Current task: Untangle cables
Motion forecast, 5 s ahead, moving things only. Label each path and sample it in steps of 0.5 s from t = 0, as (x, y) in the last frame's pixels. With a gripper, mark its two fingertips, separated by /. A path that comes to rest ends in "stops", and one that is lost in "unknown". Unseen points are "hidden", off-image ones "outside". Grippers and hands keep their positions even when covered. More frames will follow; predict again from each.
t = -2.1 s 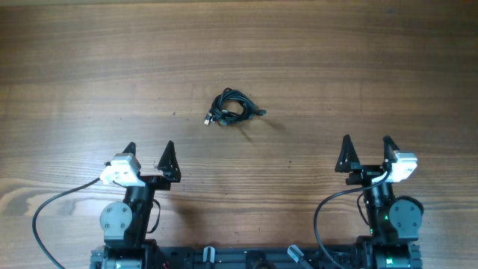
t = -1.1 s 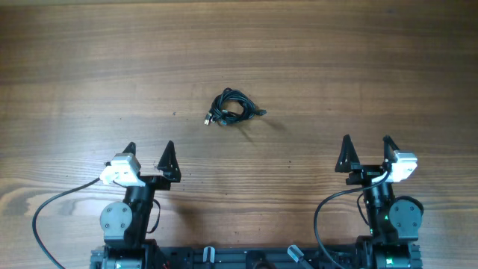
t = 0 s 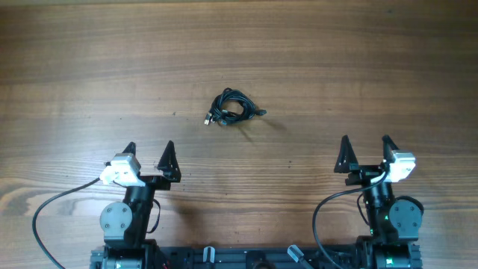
robot's left gripper: (134, 143)/(169, 141) (134, 143)/(169, 141) (134, 143)/(169, 141) (132, 141)/(168, 140) (132, 143)/(167, 140) (132, 125)/(169, 124) (144, 90)/(179, 82) (152, 63)/(183, 56) (199, 83)/(220, 81) (214, 93)/(227, 93) (223, 96)/(224, 96)
robot's right gripper: (345, 137)/(383, 136) (331, 143)/(367, 136) (328, 143)/(361, 137) (326, 140)/(359, 135) (328, 138)/(358, 135) (324, 122)/(356, 118) (325, 96)/(359, 96) (325, 86)/(359, 84) (321, 97)/(353, 100) (320, 100)/(350, 103) (320, 100)/(350, 103)

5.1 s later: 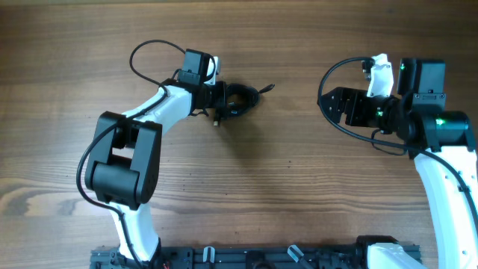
black coiled cable bundle: (238, 101) (243, 66) (246, 70) (252, 73) (256, 73) (255, 67) (255, 57) (256, 52) (263, 55) (278, 61) (290, 65)
robot's left gripper: (223, 97)/(224, 96) (224, 63)/(225, 63) (231, 70)/(232, 70) (235, 72)/(236, 72) (238, 73)/(239, 73) (239, 66)/(240, 65) (242, 67)/(243, 66) (245, 69)/(246, 67) (246, 61)/(247, 61) (265, 44)/(266, 45) (294, 55)/(295, 56)
robot's right gripper: (320, 100)/(350, 103) (307, 82)/(334, 80) (276, 80)/(291, 83) (268, 88)/(286, 92) (271, 86)/(291, 90) (270, 79)/(290, 81) (269, 68)/(286, 73) (272, 65)/(288, 70) (299, 64)/(315, 70) (304, 69)/(318, 65) (312, 67)/(320, 66)

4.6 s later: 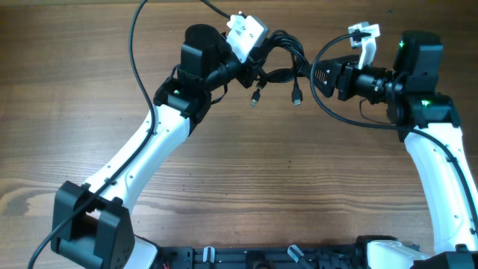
black coiled cable bundle: (280, 61) (292, 66) (305, 72) (300, 87) (300, 99) (290, 105) (285, 107) (287, 104) (293, 102) (296, 100) (296, 96)
robot's left gripper: (269, 43)/(270, 44) (294, 56)/(295, 57) (272, 32)/(301, 60) (243, 11)/(273, 33) (258, 61)/(274, 77) (262, 75)/(276, 84) (256, 82)/(270, 88) (250, 83)/(266, 87) (254, 84)/(272, 89) (265, 86)/(277, 90) (269, 81)/(269, 81)
robot's right gripper: (304, 69)/(318, 65) (315, 67)/(318, 67) (318, 69)/(319, 68) (308, 76)/(309, 74) (305, 84)/(306, 81) (283, 94)/(284, 91) (285, 91)/(286, 88) (287, 90)/(288, 88) (288, 91)/(289, 88) (281, 86)/(282, 83) (279, 80)/(280, 78)

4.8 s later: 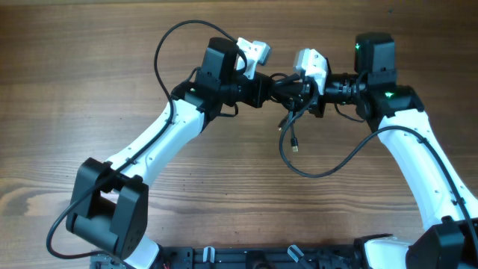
black coiled cable bundle: (294, 99) (300, 92) (307, 84) (328, 96) (296, 111) (285, 95) (285, 95) (285, 97) (289, 72) (287, 64) (286, 58)
robot's left gripper: (279, 86)/(279, 86) (255, 68)/(255, 68) (258, 75)/(258, 75) (224, 82)/(233, 79) (231, 78)/(248, 77) (248, 77)/(270, 80) (277, 80)/(299, 88) (285, 119)/(292, 123) (292, 87)/(292, 87) (269, 63)/(269, 64) (276, 70)/(275, 70)
robot's right gripper: (275, 88)/(276, 85) (319, 68)/(320, 68) (324, 78)/(325, 79) (341, 86)/(343, 87) (302, 92)/(307, 92) (315, 79)/(328, 80) (333, 78)/(346, 84) (333, 81)/(346, 86) (322, 73)/(333, 77) (311, 63)/(318, 62) (301, 69)/(306, 65)

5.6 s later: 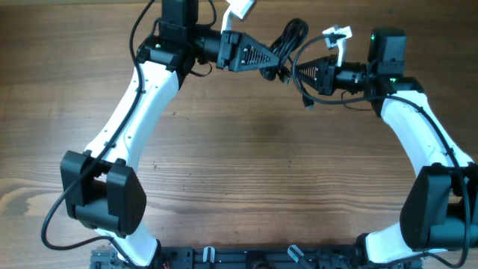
black coiled cable bundle: (286, 53) (275, 36) (263, 62) (252, 88) (240, 114) (228, 86) (224, 74) (225, 73) (215, 92) (202, 115) (197, 112)
robot's left gripper: (278, 61)/(278, 61) (265, 28)/(265, 27) (255, 30)/(256, 29) (244, 64)/(245, 64) (242, 99)/(243, 99) (224, 60)/(224, 59) (220, 58)/(219, 57) (220, 59)/(220, 58) (218, 83)/(218, 81) (195, 93)/(195, 88) (196, 67)/(203, 61)
robot's right gripper: (293, 70)/(293, 70) (308, 74)/(308, 74) (314, 96)/(314, 96) (336, 79)/(336, 79) (327, 71)/(327, 72) (267, 80)/(270, 80) (222, 89)/(232, 91) (227, 78)/(241, 82) (236, 99)/(238, 100) (274, 103)/(275, 103) (270, 104)/(281, 104)

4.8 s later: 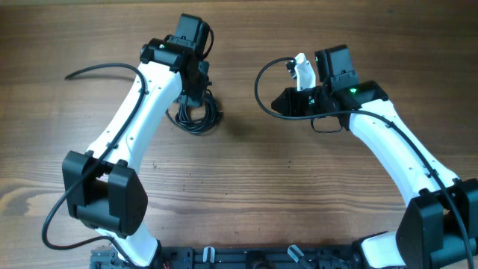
robot's left gripper: (198, 91)/(198, 91) (187, 82)/(218, 81) (183, 90)/(216, 99) (179, 84)/(209, 98) (180, 82)/(210, 97) (181, 83)/(210, 96) (179, 88)/(207, 101) (172, 93)/(200, 102) (176, 99)/(203, 107) (180, 95)/(207, 104) (181, 97)/(200, 104)
robot's right gripper: (273, 105)/(274, 105) (271, 104)/(284, 103) (271, 104)/(285, 104) (271, 106)/(285, 105) (271, 106)/(285, 106) (259, 90)/(272, 86) (257, 82)/(272, 78) (257, 84)/(272, 79) stops

